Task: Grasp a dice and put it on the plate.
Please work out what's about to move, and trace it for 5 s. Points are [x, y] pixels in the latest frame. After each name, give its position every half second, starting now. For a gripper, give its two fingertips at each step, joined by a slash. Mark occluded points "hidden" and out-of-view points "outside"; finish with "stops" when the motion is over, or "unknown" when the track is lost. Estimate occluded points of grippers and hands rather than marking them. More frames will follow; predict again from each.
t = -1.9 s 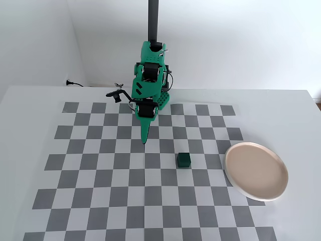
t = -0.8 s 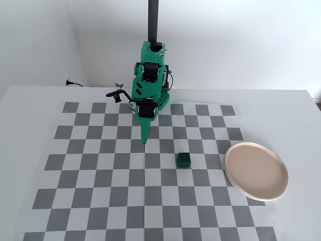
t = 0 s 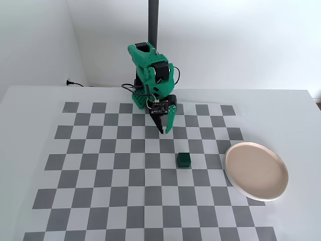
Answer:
gripper: [164, 134]/[165, 134] [147, 144]/[157, 149] [146, 146]/[147, 146] [152, 148]/[152, 148] [162, 147]/[162, 147] [169, 154]/[184, 152] [178, 163]/[192, 158] [187, 166]/[204, 159] [187, 171]/[204, 163] [180, 172]/[198, 165] [180, 174]/[199, 166]

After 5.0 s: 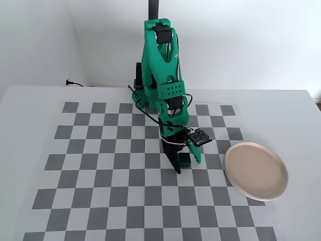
dark green cube: [184, 160] [184, 160] [184, 160] [180, 161] [194, 153] [215, 156] [237, 159] [254, 161] [255, 160] stops
gripper: [180, 174]/[199, 166] [175, 171]/[193, 164] [173, 167]/[191, 161] [174, 166]/[182, 163] [188, 159]/[196, 155] [213, 154]/[219, 148] [238, 162]/[243, 156] [250, 166]/[258, 154] [245, 159]/[257, 145] [225, 126]/[237, 117] [179, 129]/[179, 129]

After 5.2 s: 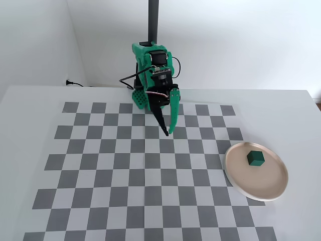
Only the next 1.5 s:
gripper: [170, 136]/[170, 136] [142, 147]/[142, 147] [145, 146]/[145, 146] [146, 145]/[146, 145]

